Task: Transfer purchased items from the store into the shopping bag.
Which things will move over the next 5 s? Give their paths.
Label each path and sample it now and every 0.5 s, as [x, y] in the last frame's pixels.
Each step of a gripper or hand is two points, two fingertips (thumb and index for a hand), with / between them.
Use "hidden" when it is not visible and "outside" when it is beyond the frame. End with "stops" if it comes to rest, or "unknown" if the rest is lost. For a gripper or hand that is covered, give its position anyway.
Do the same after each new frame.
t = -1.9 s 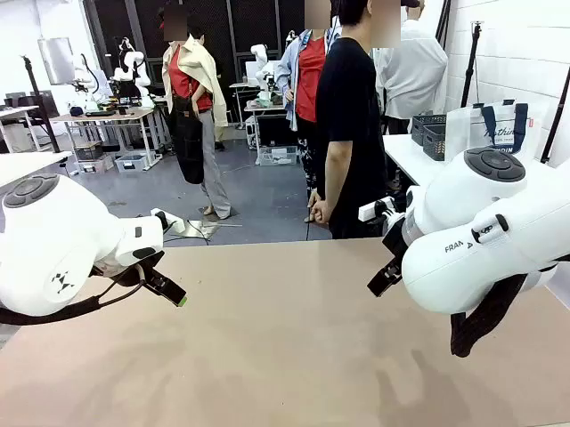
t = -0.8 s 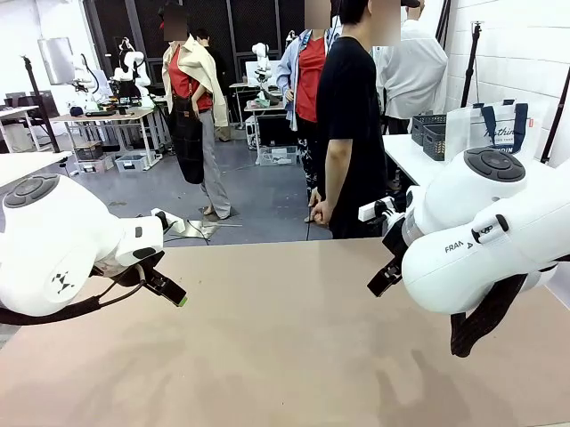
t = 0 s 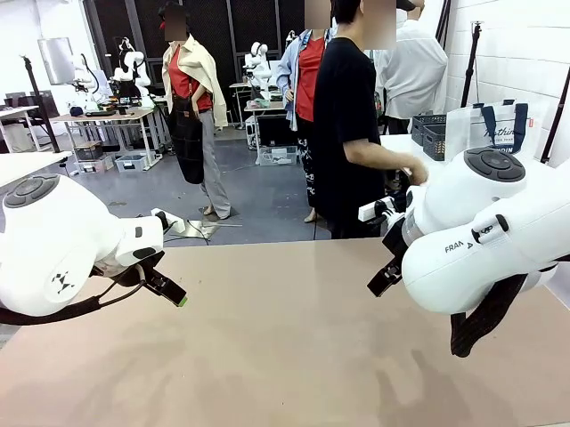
translucent white shopping bag: [493, 142] [493, 142] [460, 137] [430, 128] [390, 152] [347, 179] [290, 221] [297, 245] [294, 255] stops
hand on the left: [419, 173]/[424, 181] [452, 152]/[461, 152] [424, 147]/[431, 149] [397, 141]/[409, 138] [357, 152]/[364, 157] [315, 167]/[319, 179] [264, 189]/[268, 209] [273, 206]/[273, 227] [272, 205]/[270, 224] [275, 200]/[270, 214] [272, 203]/[267, 216]
hand on the right: outside [395, 169]/[393, 180] [404, 161]/[409, 169] [383, 142]/[394, 153] outside outside [323, 221]/[332, 243] [328, 238]/[333, 261] [324, 213]/[341, 252] [370, 217]/[377, 234] [374, 217]/[379, 229]

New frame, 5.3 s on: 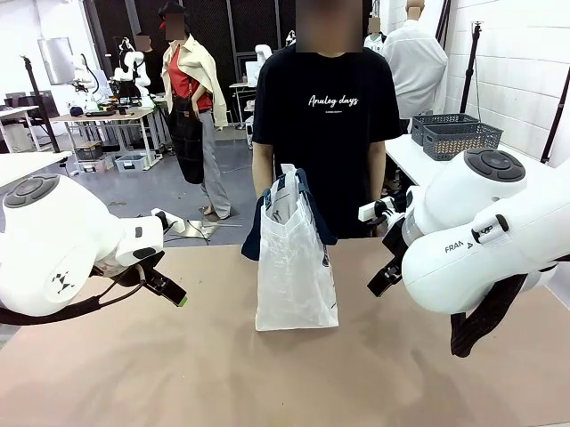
dark gray plastic basket: [460, 141] [460, 141] hidden hidden [460, 141] [460, 141] [460, 141] [452, 141] [450, 147] [451, 153] [452, 160]
brown spiral notebook: [456, 146] [456, 146] hidden hidden [456, 146] [456, 146] [456, 146] [450, 146] [447, 152] [446, 159] [445, 166]
hand on the left: [270, 206]/[265, 219] [256, 229]/[252, 240] [292, 225]/[288, 237] [346, 221]/[340, 232] [396, 215]/[389, 223] [402, 207]/[395, 215] [410, 178]/[404, 189] [429, 147]/[425, 160] [428, 143]/[427, 158] [420, 145]/[423, 163] [412, 147]/[419, 167]
hand on the right: [370, 216]/[375, 229] [346, 209]/[348, 222] outside outside outside [428, 127]/[425, 145] [432, 129]/[429, 147] [421, 127]/[422, 140] [415, 128]/[417, 140] [412, 131]/[414, 143] [409, 133]/[411, 146]
robot's left gripper: [183, 303]/[154, 287] [186, 304]/[158, 287] [210, 269]/[183, 261] [223, 208]/[196, 210] [235, 184]/[210, 189] [247, 182]/[216, 190] [267, 177]/[232, 187] [277, 186]/[243, 196] [285, 192]/[252, 204] [284, 200]/[252, 211] [281, 207]/[251, 216]
robot's right gripper: [403, 272]/[373, 293] [403, 272]/[373, 293] [393, 260]/[361, 276] [409, 186]/[373, 196] [405, 154]/[369, 164] [381, 161]/[342, 163] [355, 148]/[317, 145] [341, 164]/[304, 160] [325, 180]/[288, 175] [322, 191]/[285, 185] [326, 197]/[292, 194]

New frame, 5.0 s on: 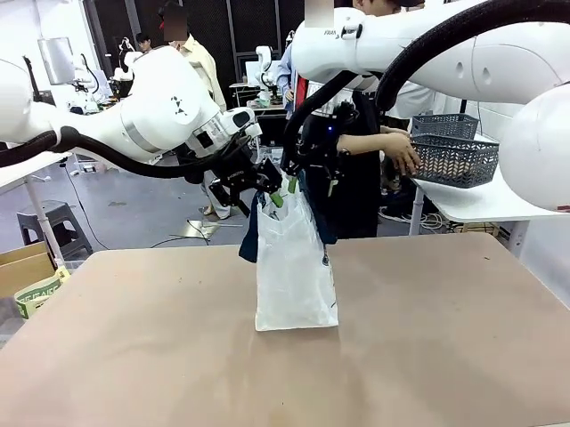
translucent white shopping bag: [294, 254] [292, 253] [286, 248] [282, 244] [281, 247] [282, 247] stops
dark gray plastic basket: [452, 160] [430, 184] [422, 210] [435, 233] [442, 257] [445, 267] stops
brown spiral notebook: [445, 166] [422, 190] [413, 216] [423, 235] [428, 256] [429, 265] [430, 268] [428, 267] [405, 228] [395, 224] [393, 224]
hand on the left: [412, 147]/[419, 167] [387, 157]/[388, 181] [373, 172]/[372, 198] [383, 188]/[381, 213] [388, 206]/[385, 233] [386, 216]/[382, 243] [383, 213]/[375, 232] [382, 201]/[373, 211] [392, 187]/[387, 219] [386, 202]/[377, 216] [382, 207]/[372, 216]
hand on the right: [409, 133]/[411, 146] [395, 153]/[404, 163] [391, 171]/[405, 183] [403, 187]/[421, 199] [410, 202]/[428, 215] [411, 208]/[430, 219] [422, 216]/[442, 220] [437, 262]/[466, 272] [406, 198]/[420, 212] [420, 217]/[436, 232] [426, 249]/[448, 261]
robot's left gripper: [281, 207]/[251, 216] [275, 211]/[260, 215] [262, 213]/[262, 213] [245, 212]/[244, 213] [224, 220]/[223, 220] [220, 221]/[219, 221] [224, 218]/[224, 218] stops
robot's right gripper: [326, 197]/[292, 194] [316, 207]/[302, 206] [317, 200]/[317, 200] [332, 202]/[331, 202] [344, 205]/[343, 205] [346, 204]/[346, 204] stops

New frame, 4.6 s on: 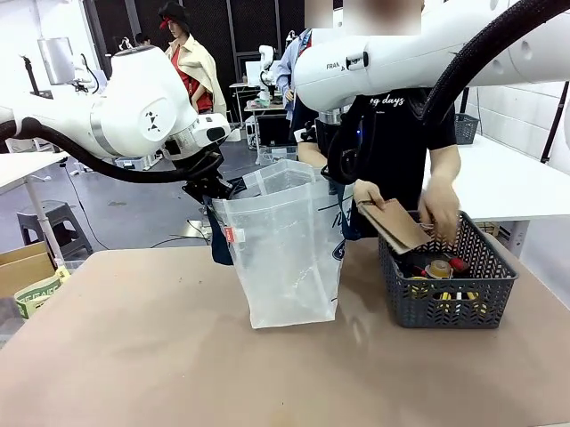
brown spiral notebook: [395, 225] [393, 224] [392, 223] [391, 212] [370, 177] [316, 143] [273, 124] [278, 163] [283, 203] [288, 251] [292, 289]
black rectangular item: [451, 288] [451, 288] [453, 283] [457, 248] [437, 194] [402, 178] [374, 168] [374, 172] [363, 172] [312, 158] [272, 161]
yellow utility knife: [444, 296] [443, 295] [449, 284] [471, 238] [447, 197] [409, 183] [379, 173] [380, 177] [369, 178] [317, 167] [279, 171]
small tape roll: [439, 270] [435, 266] [432, 263] stops
small red stapler: [459, 264] hidden hidden hidden [449, 255] stops
hand on the left: [384, 206]/[374, 215] [381, 207]/[371, 216] [379, 207]/[369, 216] [374, 199]/[366, 209] [350, 167]/[346, 177] [303, 127]/[293, 131] [267, 100]/[250, 103] [265, 144]/[248, 152] [260, 176]/[247, 187] [253, 147]/[241, 154] [257, 128]/[247, 133]
hand on the right: [426, 225]/[443, 241] [426, 255]/[449, 266] [430, 273]/[458, 282] [444, 240]/[468, 257] [424, 196]/[440, 209] [403, 174]/[404, 192] [387, 157]/[376, 180] [387, 161]/[378, 183] [375, 162]/[367, 181] [323, 149]/[309, 164] [287, 140]/[269, 151]

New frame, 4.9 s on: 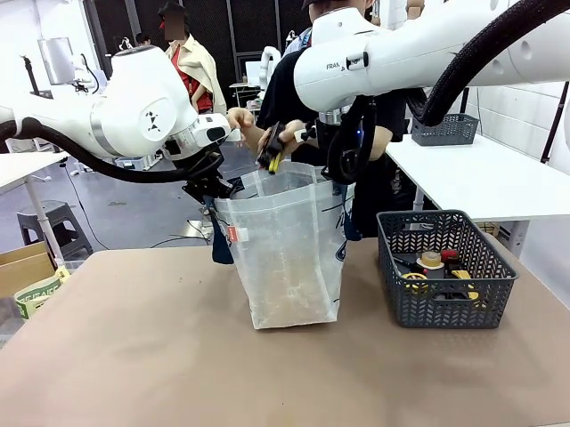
black rectangular item: [271, 147] [277, 219] [284, 292] [285, 306] stops
yellow utility knife: [276, 158] [290, 221] [304, 284] [307, 296] stops
black and yellow scissors: [465, 286] [465, 286] [465, 286] [465, 286] [465, 286] [461, 284] [463, 253] [465, 214] [466, 190] [443, 180] [368, 162]
yellow tape measure: [414, 282] [414, 282] [414, 282] [414, 282] [418, 283] [429, 291] [440, 297] [451, 300] [456, 301] [455, 299] hidden
gray pen: [405, 263] [405, 263] [405, 263] [405, 263] hidden hidden hidden hidden [417, 263] [415, 263] hidden
hand on the left: [248, 124]/[237, 128] [291, 145]/[288, 152] [334, 167]/[339, 177] [403, 221]/[400, 238] [424, 261]/[412, 273] [424, 273]/[414, 283] [433, 277]/[424, 288] [444, 280]/[436, 293] [451, 283]/[444, 296] [409, 238]/[403, 250] [320, 152]/[313, 165]
hand on the right: [281, 138]/[262, 149] [309, 148]/[296, 159] [336, 157]/[331, 169] [411, 244]/[434, 256] [435, 273]/[462, 280] [444, 276]/[465, 284] [449, 249]/[465, 258] [453, 215]/[466, 225] [454, 194]/[466, 203] [434, 184]/[442, 195] [364, 160]/[364, 174]

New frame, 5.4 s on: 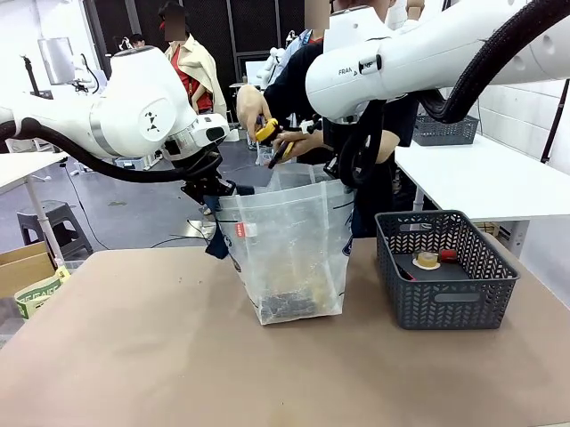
black and yellow scissors: [283, 149] [283, 158] [295, 237] [301, 288] stops
yellow tape measure: [266, 131] [262, 141] [264, 162] [268, 200] [271, 248] [274, 286] stops
gray pen: [259, 125] [261, 136] [264, 160] hidden hidden hidden hidden hidden hidden hidden hidden
small tape roll: [427, 261] [427, 261] [427, 261] [427, 261] [427, 261] [427, 261] [428, 262] [436, 265] [439, 265] [440, 258] [440, 250]
small red stapler: [449, 255] [449, 255] [449, 255] [449, 255] [449, 255] [449, 255] [449, 255] hidden hidden hidden [436, 240]
red and black pen: [404, 273] [404, 273] [404, 273] [404, 273] [404, 273] [404, 273] [405, 273] [407, 270] [410, 255] [418, 255] [425, 254]
hand on the left: [270, 121]/[255, 140] [268, 131]/[249, 148] [272, 150]/[251, 165] [275, 167]/[253, 179] [276, 179]/[254, 188] [298, 184]/[278, 191] [388, 184]/[378, 194] [413, 263]/[407, 274] [414, 253]/[407, 263] [425, 252]/[417, 263] [435, 252]/[427, 264]
hand on the right: [284, 137]/[275, 152] [279, 151]/[262, 172] [283, 164]/[278, 184] [319, 177]/[323, 195] [374, 193]/[384, 211] [421, 218]/[436, 233] [431, 262]/[448, 271] [426, 258]/[443, 272] [432, 255]/[447, 269] [430, 247]/[446, 266] [428, 238]/[445, 262]

